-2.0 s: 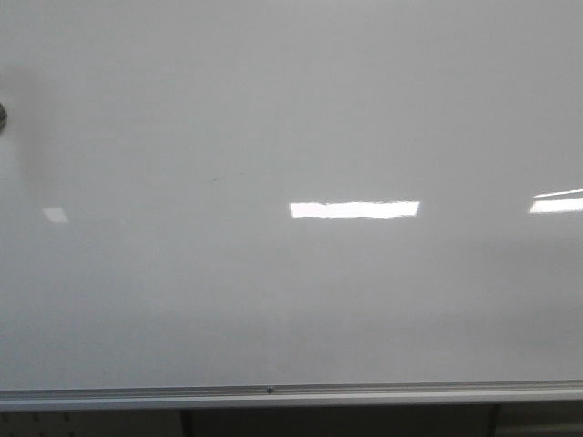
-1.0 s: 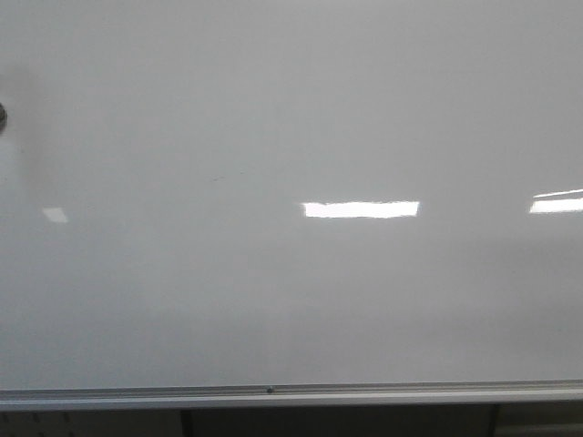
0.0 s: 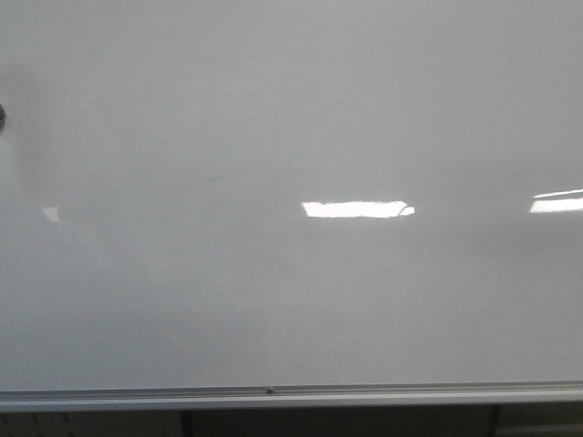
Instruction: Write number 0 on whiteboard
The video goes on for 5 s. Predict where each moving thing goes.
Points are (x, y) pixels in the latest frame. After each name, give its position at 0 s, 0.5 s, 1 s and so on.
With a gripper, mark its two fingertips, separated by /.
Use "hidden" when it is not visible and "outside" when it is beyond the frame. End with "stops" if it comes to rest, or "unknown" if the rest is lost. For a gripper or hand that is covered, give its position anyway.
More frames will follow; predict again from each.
black marker with taped magnet: (2, 117) (2, 117) (2, 117) hidden hidden hidden hidden (142, 175) (168, 171) stops
left gripper: outside outside outside (4, 126)/(0, 126) (34, 144)/(0, 139) (68, 179)/(29, 167) (94, 216)/(75, 201) (131, 248)/(120, 224) (152, 258)/(139, 229) (150, 259)/(138, 230) (145, 262)/(144, 227)
right gripper: outside outside outside outside outside outside outside (474, 0)/(494, 18) (354, 0)/(382, 49) (220, 46)/(254, 102) (197, 100)/(231, 126)

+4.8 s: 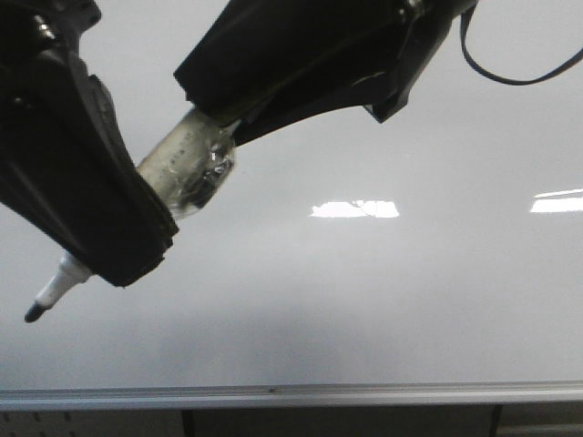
black marker with taped magnet: (164, 173) (167, 177) (319, 207) (432, 127) (390, 27) (348, 8) (369, 35) (391, 24) (379, 5) (346, 6) (314, 8)
left gripper: (148, 260)/(136, 231) (143, 264)/(153, 222) (145, 263)/(163, 224) (153, 260)/(169, 229) stops
right gripper: (196, 98)/(230, 124) (199, 102)/(232, 128) (333, 149)/(355, 156) (432, 84)/(450, 82) outside outside (368, 13)/(392, 5) outside outside outside outside

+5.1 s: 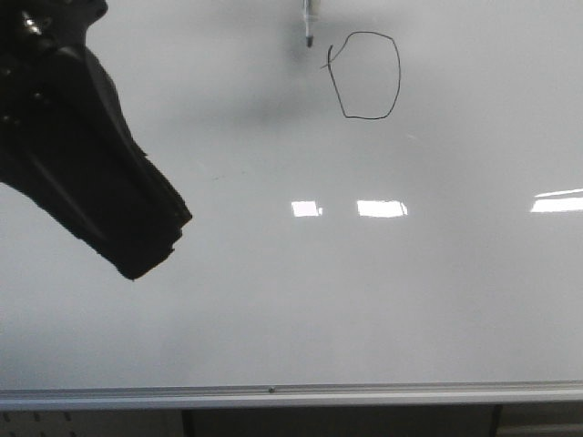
black marker with taped magnet: (311, 5) (316, 1) (302, 14) (289, 28) (276, 42) (271, 60) (234, 101) (112, 139) (33, 95) (6, 83) (14, 91)
left gripper: (157, 259)/(171, 229) (177, 243)/(191, 211) (220, 213)/(223, 205) (263, 183)/(255, 198) (286, 175)/(273, 200) (274, 192)/(263, 203) (224, 221)/(216, 209) (96, 213)/(86, 203) (28, 149)/(24, 142) (17, 131)/(0, 125) (41, 144)/(0, 137)

